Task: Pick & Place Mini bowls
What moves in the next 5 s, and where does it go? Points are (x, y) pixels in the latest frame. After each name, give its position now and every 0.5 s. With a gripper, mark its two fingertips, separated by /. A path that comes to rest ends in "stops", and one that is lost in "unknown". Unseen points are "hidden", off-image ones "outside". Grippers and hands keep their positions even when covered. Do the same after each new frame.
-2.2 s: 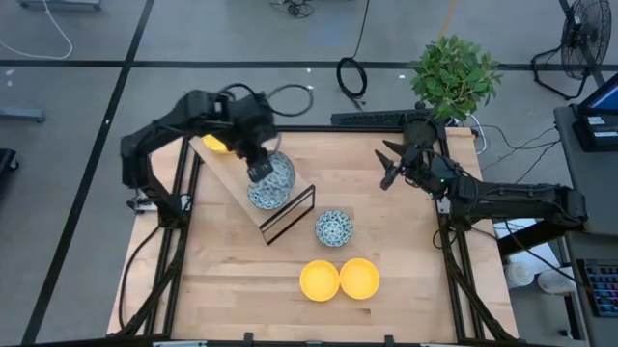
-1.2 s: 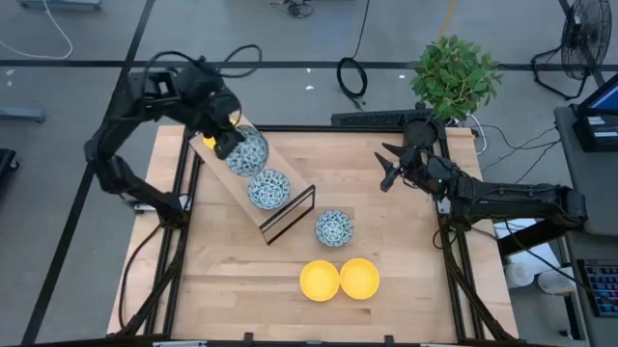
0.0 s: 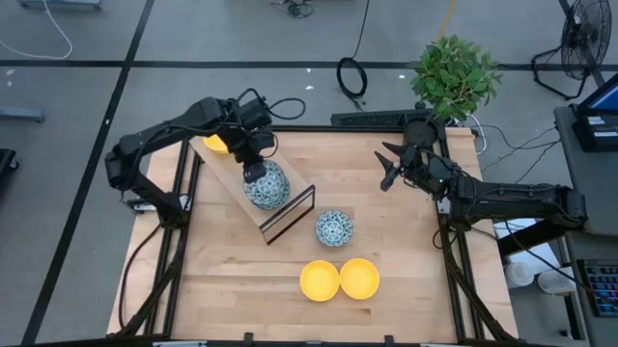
blue patterned bowl: (265, 181) (261, 177) (261, 168) (266, 160) (266, 173) (270, 187) stops
robot's left gripper: (262, 172)/(263, 173) (262, 171)/(262, 172) (249, 142)/(249, 143) (250, 109)/(251, 110) (263, 164)/(263, 165) (263, 176)/(264, 177) (258, 172)/(263, 178) (265, 150)/(268, 163) (249, 183)/(249, 200) (245, 173)/(248, 189) (254, 177)/(256, 191)
robot's right gripper: (376, 150)/(382, 142) (375, 150)/(382, 143) (376, 150)/(382, 143) (376, 148)/(383, 141) (377, 148)/(383, 141) (376, 149)/(383, 142) (376, 149)/(383, 142) (373, 153)/(379, 146) (367, 210)/(366, 200) (352, 243)/(354, 231) (361, 267)/(363, 255)

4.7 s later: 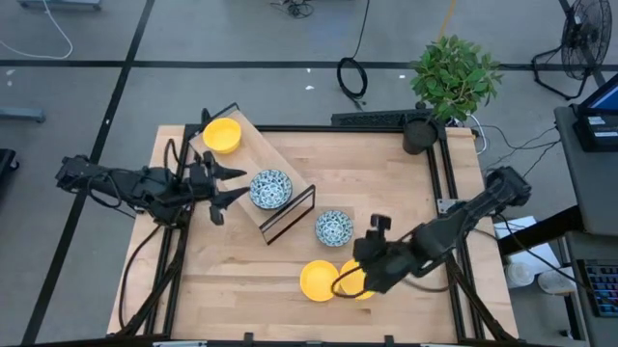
yellow bowl: (359, 279) (359, 279) (360, 278) (363, 277) (364, 277) (364, 277) (365, 279) (365, 282) (364, 289) (360, 300) (355, 303)
robot's left gripper: (249, 173)/(251, 188) (258, 179)/(261, 193) stops
robot's right gripper: (356, 256)/(357, 244) (368, 262)/(370, 252) (372, 264)/(377, 256) (374, 268)/(379, 260) (374, 268)/(379, 259) (375, 267)/(378, 261) (376, 264)/(376, 264) (376, 264)/(376, 264) (365, 269)/(365, 269) (356, 280)/(356, 280) (348, 285)/(348, 285)

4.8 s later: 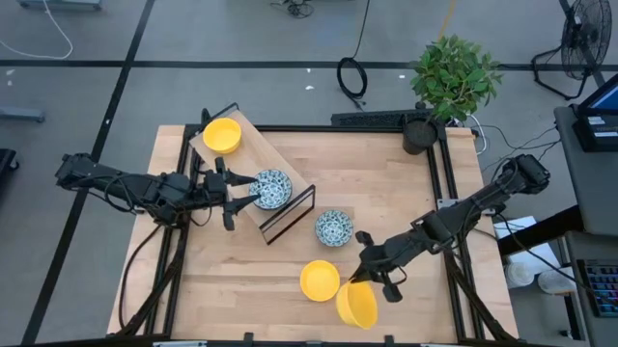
yellow bowl: (357, 304) (351, 301) (342, 291) (321, 252) (316, 208) (328, 157) (345, 124) (352, 102) (354, 84) (334, 91) (314, 98)
robot's left gripper: (259, 180)/(262, 195) (259, 180)/(262, 195) (259, 180)/(262, 195) (259, 180)/(262, 195) (259, 180)/(262, 195) (259, 180)/(262, 195) (259, 178)/(261, 194) (256, 166)/(261, 181) (258, 124)/(270, 134) (277, 108)/(290, 116) (279, 104)/(292, 112)
robot's right gripper: (351, 283)/(351, 283) (346, 290)/(346, 290) (338, 272)/(338, 272) (325, 231)/(325, 231) (327, 190)/(327, 190) (348, 147)/(348, 147) (364, 119)/(364, 119) (372, 98)/(372, 98) (373, 83)/(373, 83) (345, 76)/(345, 76) (321, 90)/(321, 90)

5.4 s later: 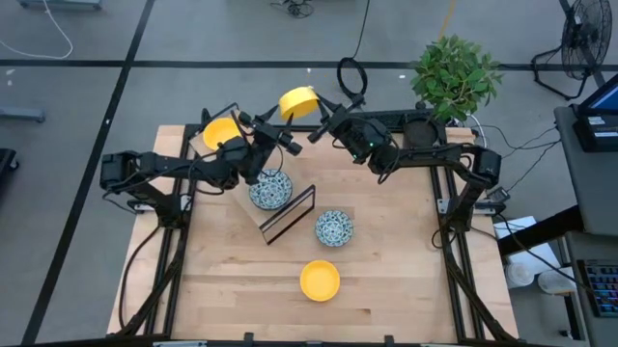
yellow bowl: (298, 103) (296, 103) (288, 108) (246, 100) (216, 88) (214, 89) (223, 102) (220, 118) (220, 125) stops
robot's left gripper: (279, 104)/(292, 112) (281, 106)/(283, 108) (270, 103)/(271, 103) (224, 94)/(224, 94) (196, 84)/(196, 84) (189, 74)/(189, 74) (212, 94)/(212, 94) (206, 114)/(206, 114) (209, 119)/(209, 119) stops
robot's right gripper: (316, 95)/(316, 95) (315, 97)/(315, 97) (309, 104)/(313, 101) (301, 126)/(307, 117) (301, 129)/(307, 120) (301, 130)/(307, 121) (301, 130)/(307, 121) (305, 131)/(310, 122) stops

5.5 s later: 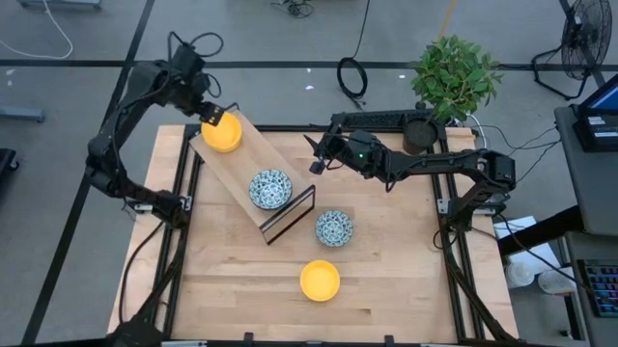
blue patterned bowl: (334, 228) (334, 228) (334, 228) (334, 228) (334, 228) (334, 228) (334, 228) (334, 228) (335, 228) (339, 226) (348, 221)
robot's left gripper: (202, 112)/(213, 117) (210, 129)/(213, 131) (207, 118)/(210, 120) (215, 118)/(218, 120) (229, 137)/(229, 138) (260, 200)/(260, 200) (253, 240)/(253, 241) (252, 249)/(252, 251) (253, 244)/(252, 255) stops
robot's right gripper: (305, 133)/(311, 124) (305, 134)/(311, 125) (305, 134)/(311, 125) (309, 136)/(313, 127) (332, 180)/(334, 169) (346, 219)/(349, 208) (349, 215)/(355, 208) (345, 222)/(350, 215) (344, 223)/(348, 216) (344, 225)/(349, 218) (357, 215)/(362, 208)

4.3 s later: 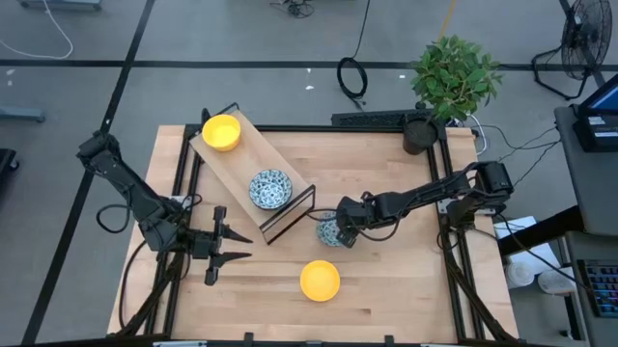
blue patterned bowl: (335, 228) (344, 223) (354, 217) (361, 213) (361, 213) (361, 212) (361, 207) (360, 202) (353, 188) (337, 159) (323, 136)
robot's left gripper: (253, 244)/(252, 256) (253, 244)/(252, 256) (253, 244)/(252, 256) (253, 244)/(252, 256) (253, 243)/(252, 255) (253, 243)/(252, 255) (253, 243)/(252, 255) (253, 243)/(252, 255) (255, 237)/(254, 249) (265, 199)/(267, 210) (271, 157)/(277, 170)
robot's right gripper: (343, 225)/(348, 218) (350, 221)/(355, 214) (366, 205)/(372, 199) (372, 205)/(377, 199) (370, 210)/(375, 204) (371, 210)/(376, 204) (372, 208)/(374, 206) (369, 204)/(369, 204) (360, 174)/(360, 174) (345, 150)/(346, 150) (333, 120)/(334, 120)

